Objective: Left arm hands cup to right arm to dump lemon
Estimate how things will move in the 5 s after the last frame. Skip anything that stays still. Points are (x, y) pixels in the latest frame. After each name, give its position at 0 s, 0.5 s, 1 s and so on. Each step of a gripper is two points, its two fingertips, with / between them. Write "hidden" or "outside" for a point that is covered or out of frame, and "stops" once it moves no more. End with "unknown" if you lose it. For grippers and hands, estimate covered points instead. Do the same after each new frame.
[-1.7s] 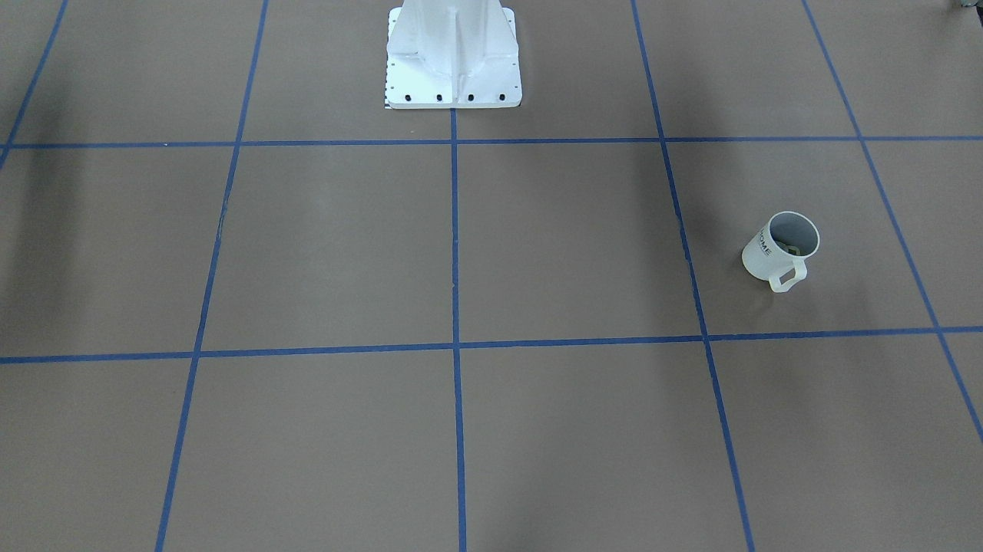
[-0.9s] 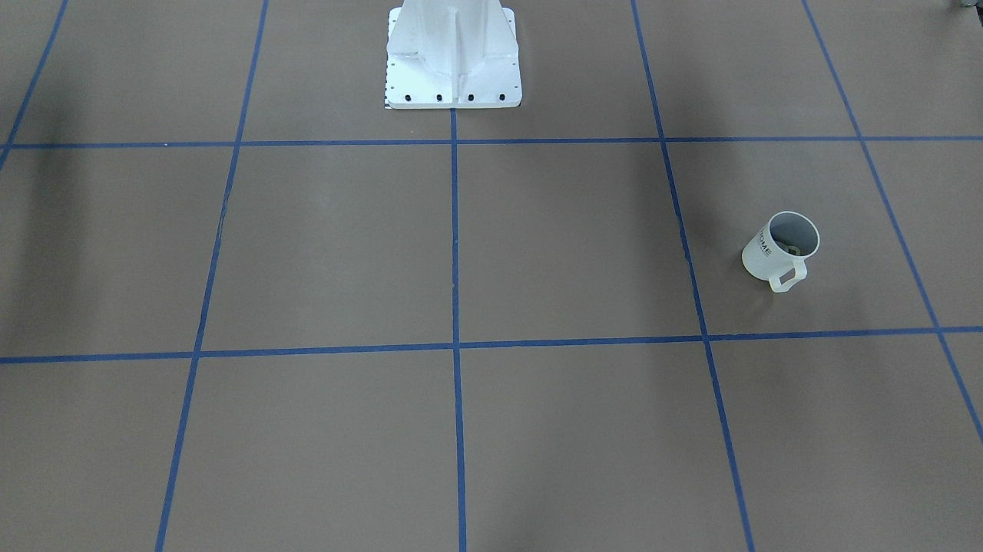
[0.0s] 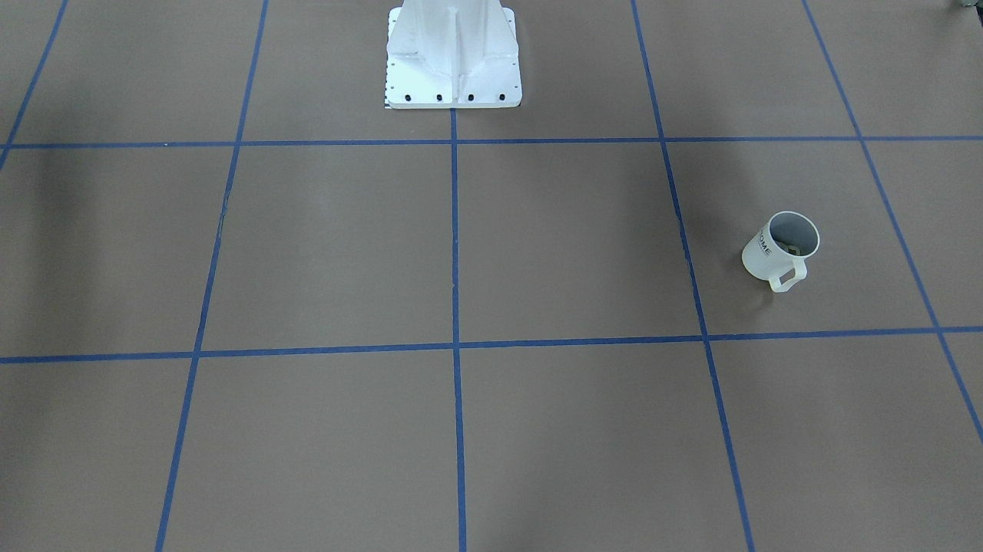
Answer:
white mug: (780, 250) (780, 250) (780, 250) (780, 250) (780, 250) (780, 250) (780, 250) (752, 251) (714, 253) (664, 258) (602, 266)
robot's left gripper: outside outside (978, 212)/(917, 204) (882, 227)/(828, 223) (843, 226)/(791, 223) (827, 235)/(797, 233) (811, 235)/(807, 235) (793, 223)/(791, 223) (759, 231)/(756, 231) (698, 235)/(697, 236) (625, 246)/(624, 247)
robot's right gripper: outside outside (18, 236)/outside (32, 239)/outside (32, 240)/outside (32, 240)/outside (32, 240)/outside (40, 244)/outside (89, 256)/(10, 306) (173, 268)/(103, 315) (317, 255)/(254, 297)

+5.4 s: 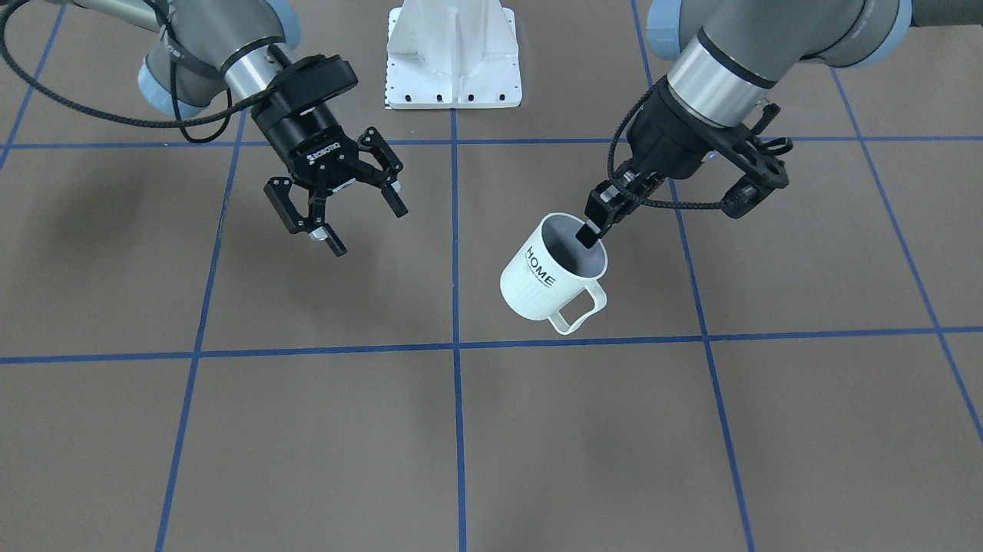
white mug: (553, 271) (528, 270) (502, 268) (480, 260) (462, 245) (450, 236) (442, 230) (436, 224) (431, 220) (429, 215) (429, 211)
robot's left gripper: (588, 241)/(586, 242) (543, 240)/(541, 241) (523, 236)/(521, 237) (506, 224)/(504, 225) (490, 212)/(488, 213) (480, 206)/(478, 207) (472, 201)/(470, 202) (469, 198)/(467, 199) (466, 194)/(464, 195) (460, 186)/(458, 186) (462, 182)/(460, 182)
robot's right gripper: (403, 219)/(346, 256) (453, 212)/(399, 245) (458, 213)/(405, 245) (458, 211)/(404, 241) (457, 211)/(403, 241) stops

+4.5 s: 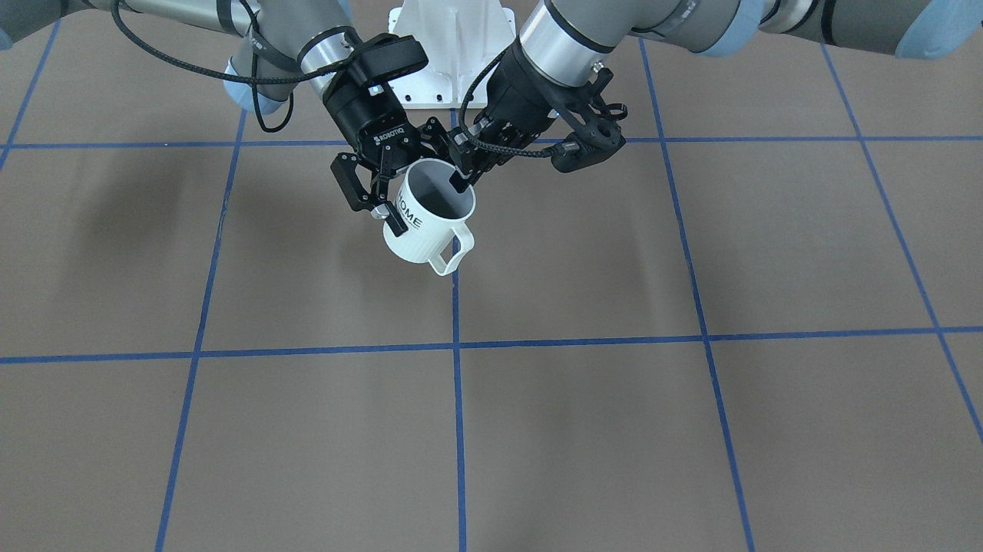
white mug: (428, 215) (429, 211) (430, 207) (412, 215) (372, 237) (332, 258) (208, 252) (73, 242) hidden hidden hidden
robot's left gripper: (460, 186)/(458, 186) (462, 181)/(460, 182) (464, 176)/(457, 178) (501, 161)/(450, 166) (607, 192)/(556, 198) (751, 221)/(700, 221) (895, 227)/(833, 219) (939, 225)/(873, 215) outside/(922, 207) stops
robot's right gripper: (461, 206)/(407, 235) (461, 205)/(407, 234) (462, 206)/(411, 234) (461, 205)/(410, 234) (440, 218)/(380, 248) (377, 258)/(307, 290) (241, 293)/(164, 325) (100, 259)/(23, 285) outside outside outside

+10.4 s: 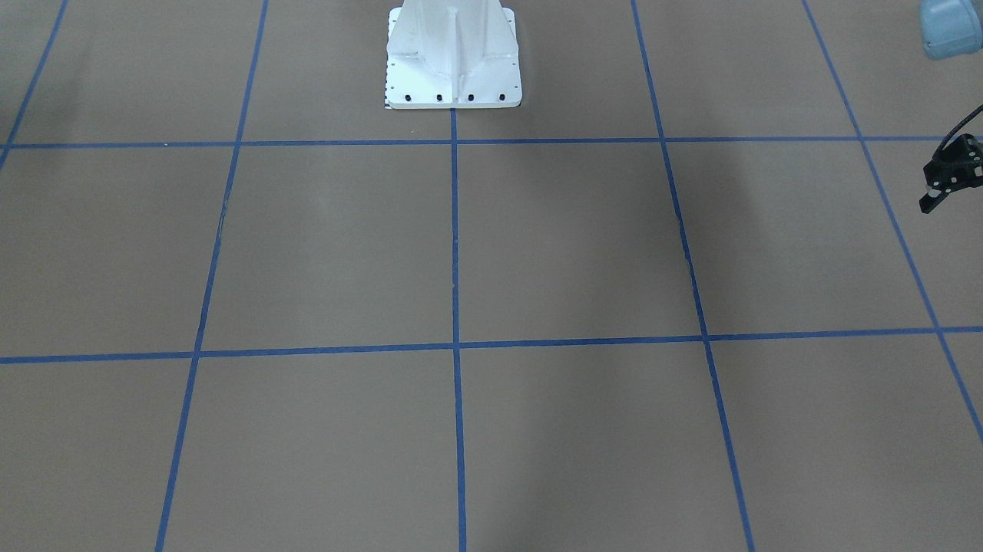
robot's left gripper: outside/(926, 210) outside/(925, 210) outside/(926, 210) outside/(926, 210) outside/(926, 209) outside/(927, 208) outside/(926, 207) outside/(925, 206) outside/(923, 207) (976, 228)/(906, 219) (907, 240)/(839, 233)
robot's right gripper: outside outside outside outside outside outside outside outside outside (69, 322)/(2, 365) (234, 350)/(173, 394)

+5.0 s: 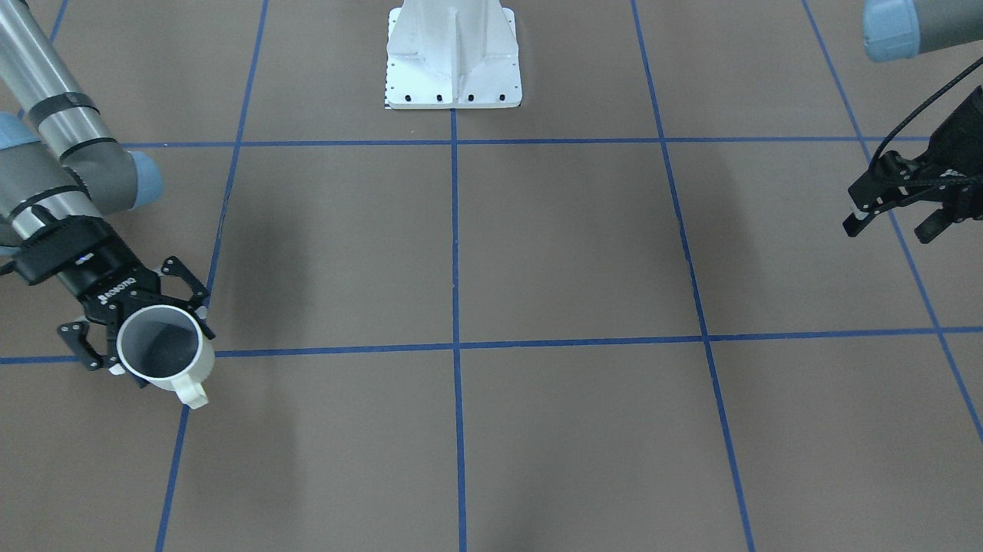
white mug: (166, 351) (260, 354) (355, 357) (421, 348) (453, 325) (462, 312) (464, 305) (466, 303) stops
robot's left gripper: (911, 240)/(844, 232) (803, 241)/(738, 234) (690, 253)/(627, 255) (640, 265)/(578, 272) (609, 279)/(551, 294) (591, 281)/(540, 306) (564, 281)/(513, 302) (543, 274)/(490, 286) (523, 266)/(475, 275) (509, 269)/(480, 274) (508, 271)/(485, 276)
robot's right gripper: (226, 349)/(164, 392) (327, 365)/(266, 413) (410, 367)/(348, 413) (460, 341)/(403, 382) (488, 319)/(433, 357) (496, 309)/(437, 337) (498, 305)/(439, 332) stops

